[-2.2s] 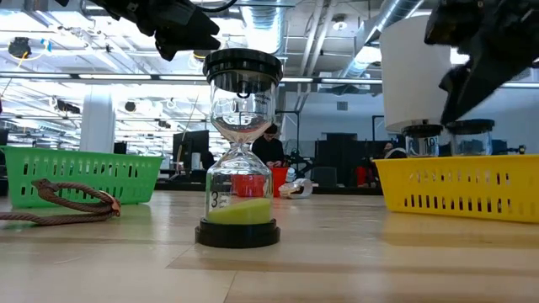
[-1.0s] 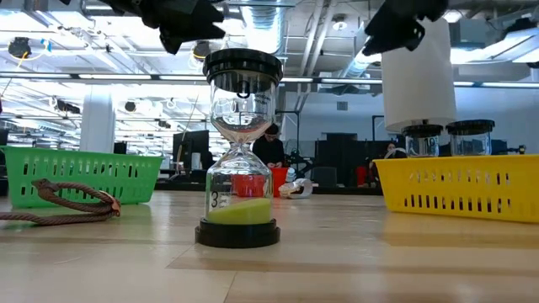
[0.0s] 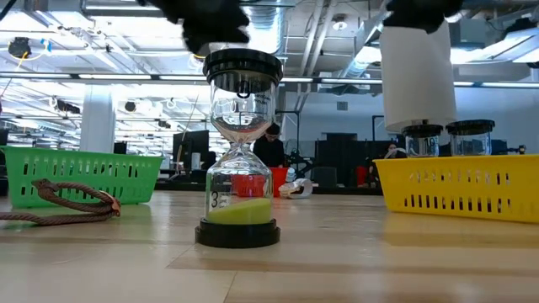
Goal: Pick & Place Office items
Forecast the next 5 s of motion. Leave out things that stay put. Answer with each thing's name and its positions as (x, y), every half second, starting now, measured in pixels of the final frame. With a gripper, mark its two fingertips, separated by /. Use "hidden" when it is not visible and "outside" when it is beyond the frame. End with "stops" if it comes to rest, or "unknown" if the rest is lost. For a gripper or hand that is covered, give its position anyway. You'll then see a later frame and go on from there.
brown braided rope lanyard: (61, 205) (61, 205) (61, 197) (63, 178) (170, 86) (141, 51) (73, 126) (72, 146) (83, 153) (76, 193) (76, 193)
robot's left gripper: (248, 39)/(248, 25) (129, 96)/(97, 76) (115, 215)/(51, 219) (102, 220)/(87, 221) (159, 46)/(158, 45) (144, 29)/(143, 29) (80, 104)/(77, 103) (81, 122)/(77, 121) (107, 126)/(98, 123) (156, 85)/(145, 79) (185, 37)/(175, 25)
robot's right gripper: (385, 9)/(382, 23) (348, 3)/(355, 12) (333, 16)/(342, 21) (335, 21)/(343, 26) (335, 13)/(341, 20) (336, 17)/(342, 24) (336, 18)/(342, 25) (336, 18)/(342, 25) (336, 19)/(342, 25) (336, 19)/(342, 26) (331, 20)/(340, 33)

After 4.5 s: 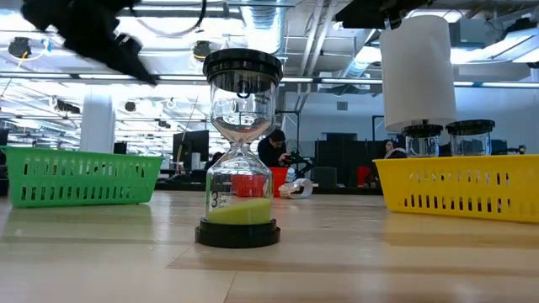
robot's left gripper: (156, 85)/(145, 79) (185, 37)/(175, 25) (184, 34)/(172, 20) stops
robot's right gripper: (336, 19)/(342, 26) (331, 20)/(340, 33) (316, 67)/(328, 75) (319, 58)/(328, 63) (348, 35)/(350, 46) (537, 15)/outside outside outside outside outside outside

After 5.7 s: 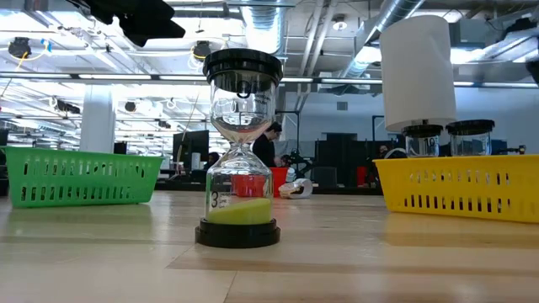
grey marker with black cap: hidden (474, 44) (447, 22) (404, 23) (358, 31) (312, 39) (301, 41) (300, 42) (299, 38) (298, 28) (291, 37)
robot's left gripper: (184, 33)/(173, 16) (184, 32)/(174, 16) (194, 5)/outside outside (247, 3)/outside (265, 60)/(269, 45) (286, 74)/(293, 61) (289, 62)/(298, 49) (293, 52)/(302, 38) (295, 53)/(303, 41) (298, 50)/(303, 38)
robot's right gripper: outside (507, 53)/(513, 67) (441, 15)/(444, 27) outside outside/(359, 6) (309, 32)/(305, 43) (295, 39)/(294, 49) (295, 38)/(293, 49) (295, 37)/(293, 47) (294, 21)/(291, 33) (287, 33)/(285, 44)

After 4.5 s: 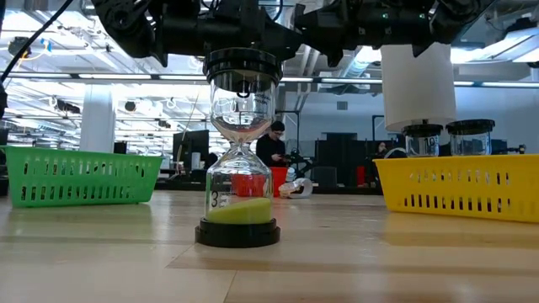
grey marker with black cap: (298, 28) (291, 37) (289, 42) (288, 47) (286, 51) (273, 88) (259, 124) (245, 160) (257, 109) (275, 74) (277, 72)
robot's left gripper: (295, 53)/(303, 41) (298, 50)/(303, 38) (297, 55)/(303, 44) (297, 56)/(302, 48) (295, 65)/(300, 58) (267, 113)/(273, 110) (258, 164)/(265, 163) (255, 165)/(265, 164) (274, 119)/(280, 113) (281, 74)/(285, 65) (281, 74)/(285, 66)
robot's right gripper: (294, 21)/(291, 33) (287, 33)/(285, 44) (281, 36)/(280, 47) (281, 39)/(280, 50) (283, 45)/(281, 61) (313, 91)/(313, 104) stops

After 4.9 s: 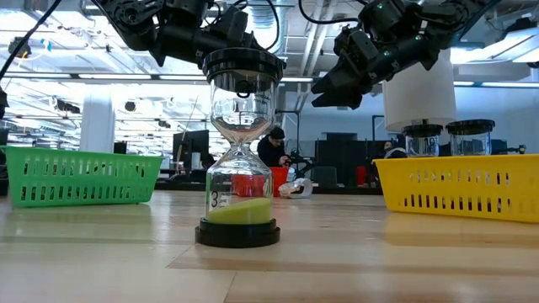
grey marker with black cap: (277, 72) (277, 72) (278, 71) (280, 71) (279, 73) (278, 84) (271, 114) (256, 153) (251, 174) hidden hidden
robot's left gripper: (281, 74)/(285, 66) (282, 74)/(285, 66) (280, 79)/(283, 73) (287, 69)/(288, 62) (288, 66)/(288, 58) (285, 72)/(283, 63) (284, 119)/(286, 114) (276, 164)/(282, 163) (269, 171)/(278, 172) (271, 162)/(282, 161) (252, 118)/(260, 113)
robot's right gripper: (311, 92)/(311, 104) (311, 92)/(311, 104) (311, 92)/(311, 104) (311, 92)/(311, 104) (310, 90)/(311, 103) (305, 87)/(306, 100) (320, 98)/(321, 111) (325, 77)/(324, 92) (327, 59)/(324, 76) (325, 56)/(324, 76) (306, 34)/(307, 51)

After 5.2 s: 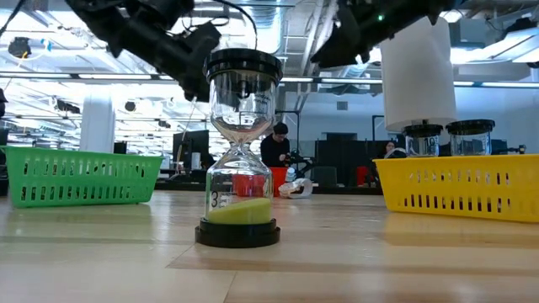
robot's left gripper: (239, 104)/(245, 99) (223, 104)/(227, 97) (223, 103)/(228, 96) (224, 102)/(228, 95) (224, 102)/(228, 95) (224, 102)/(228, 95) (224, 102)/(228, 95) (225, 101)/(229, 93) stops
robot's right gripper: (310, 61)/(317, 67) (301, 138)/(308, 134) (306, 189)/(309, 181) (303, 192)/(306, 182) (299, 189)/(302, 182) (294, 184)/(295, 184) (292, 189)/(292, 189) (288, 180)/(288, 180) (292, 171)/(293, 167) (296, 176)/(299, 170) (292, 195)/(295, 187)

